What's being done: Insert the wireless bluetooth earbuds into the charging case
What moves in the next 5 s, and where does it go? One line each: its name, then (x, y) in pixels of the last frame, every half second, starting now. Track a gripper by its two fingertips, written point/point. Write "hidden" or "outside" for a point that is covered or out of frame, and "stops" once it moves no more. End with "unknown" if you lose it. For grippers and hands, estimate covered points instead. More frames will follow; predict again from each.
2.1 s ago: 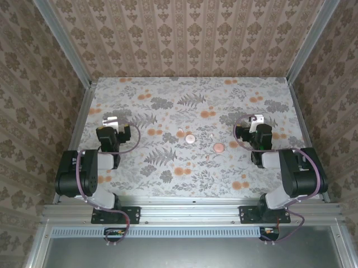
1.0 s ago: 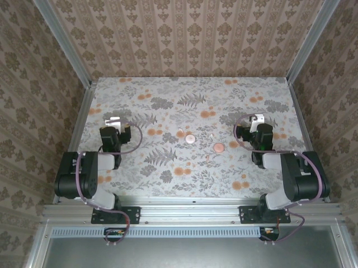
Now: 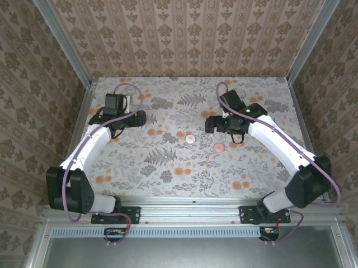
white round charging case: (190, 138) (190, 138) (190, 138) hidden hidden hidden hidden (182, 133) (175, 138) hidden hidden
robot's left gripper: (126, 119)/(142, 117) (124, 129)/(139, 125) (124, 134)/(138, 131) (120, 136)/(134, 132) (119, 136)/(133, 132) (119, 136)/(133, 132) (124, 129)/(138, 127) (144, 124)/(156, 126) (158, 135)/(166, 136) (164, 139)/(171, 140) (167, 141)/(171, 141)
robot's right gripper: (210, 128)/(231, 129) (198, 140)/(210, 126) (194, 143)/(194, 129) (190, 146)/(189, 133) (189, 145)/(188, 134) (189, 142)/(189, 135) (188, 137)/(189, 130) (181, 136)/(184, 128) (171, 141)/(174, 131) (167, 146)/(170, 135) (167, 146)/(169, 135)

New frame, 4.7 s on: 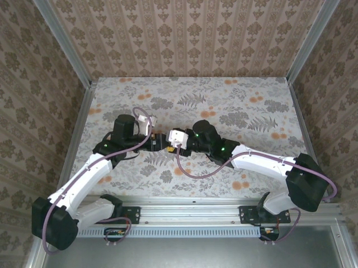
white round charging case: hidden hidden hidden (167, 146) (167, 150) (169, 151) (168, 150) (177, 144) (181, 138) (179, 133) (179, 133)
robot's left gripper: (166, 141)/(172, 141) (167, 141)/(171, 141) (166, 144)/(168, 145) (164, 146)/(165, 149) (164, 149)/(165, 152) (166, 151)/(167, 154) (167, 150)/(167, 153) (167, 143)/(169, 154) (168, 129)/(174, 143) (167, 124)/(174, 137) (167, 126)/(173, 138)
robot's right gripper: (167, 146)/(169, 135) (167, 146)/(169, 135) (173, 147)/(176, 131) (188, 153)/(190, 139) (181, 151)/(181, 139) (172, 156)/(170, 146) (170, 154)/(169, 147) (173, 150)/(172, 147) (183, 139)/(184, 136) (181, 133)/(182, 130) (182, 133)/(182, 130)

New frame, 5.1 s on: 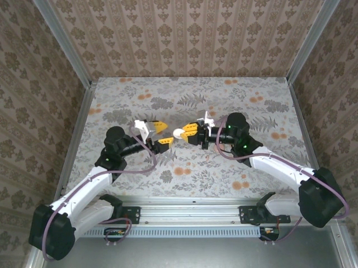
white round charging case: (179, 133) (178, 136) (177, 138) stops
robot's left gripper: (167, 127)/(173, 138) (173, 131)/(176, 142) (176, 137)/(177, 145) stops
robot's right gripper: (182, 134)/(182, 131) (181, 136)/(182, 134) (180, 139)/(180, 136) (180, 139)/(180, 136) (179, 140)/(179, 137) (180, 141)/(179, 136) (181, 143)/(181, 133) (179, 145)/(178, 135) (178, 142)/(177, 138) stops

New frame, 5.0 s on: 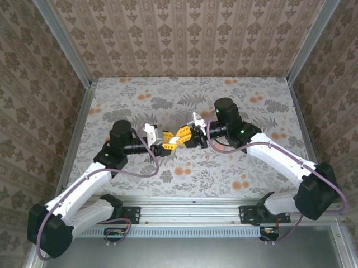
white round charging case: (175, 140) (175, 140) (176, 140) (176, 138) (176, 137) (163, 133) (151, 130) (146, 130) stops
robot's left gripper: (176, 139)/(177, 146) (176, 141)/(177, 145) (176, 141)/(177, 145) (175, 139)/(176, 143) (176, 140)/(176, 143) (169, 138)/(170, 141) (148, 130)/(150, 131) (146, 132)/(149, 134) stops
robot's right gripper: (177, 141)/(176, 138) (177, 141)/(177, 137) (177, 143)/(176, 133) (177, 137)/(178, 127) (180, 125)/(182, 116) (193, 129)/(199, 123) (189, 123)/(196, 121) (182, 119)/(188, 117) (178, 125)/(184, 122) (178, 129)/(183, 126) (178, 130)/(182, 127)

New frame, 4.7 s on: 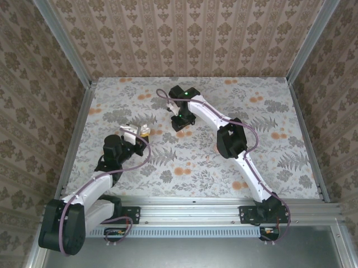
white round charging case: (145, 130) (146, 130) (146, 130) (148, 129) (155, 128) (161, 126) (167, 123) (173, 119) stops
robot's left gripper: (145, 133)/(147, 134) (145, 133)/(148, 134) (145, 133)/(148, 134) (145, 133)/(148, 134) (146, 131)/(148, 132) (158, 131)/(161, 132) (172, 124)/(174, 126) (177, 123)/(179, 125) (178, 122)/(180, 124) stops
robot's right gripper: (178, 130)/(183, 127) (177, 129)/(182, 127) (179, 129)/(183, 127) (180, 129)/(183, 127) (182, 130)/(185, 129) (187, 127)/(190, 126) (188, 117)/(191, 116) (183, 110)/(186, 109) (176, 112)/(179, 111) stops

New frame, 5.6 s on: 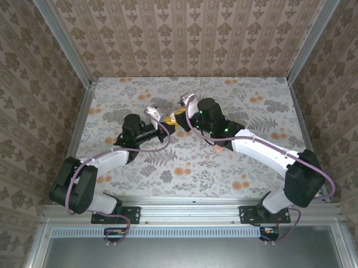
robot's right gripper: (176, 114)/(179, 112) (176, 115)/(178, 113) (175, 118)/(177, 116) (173, 121)/(178, 116) (174, 125)/(180, 117) (184, 130)/(187, 119) (182, 133)/(184, 123) (179, 132)/(180, 123) (176, 132)/(177, 123) (174, 131)/(175, 123) (182, 131)/(184, 122)

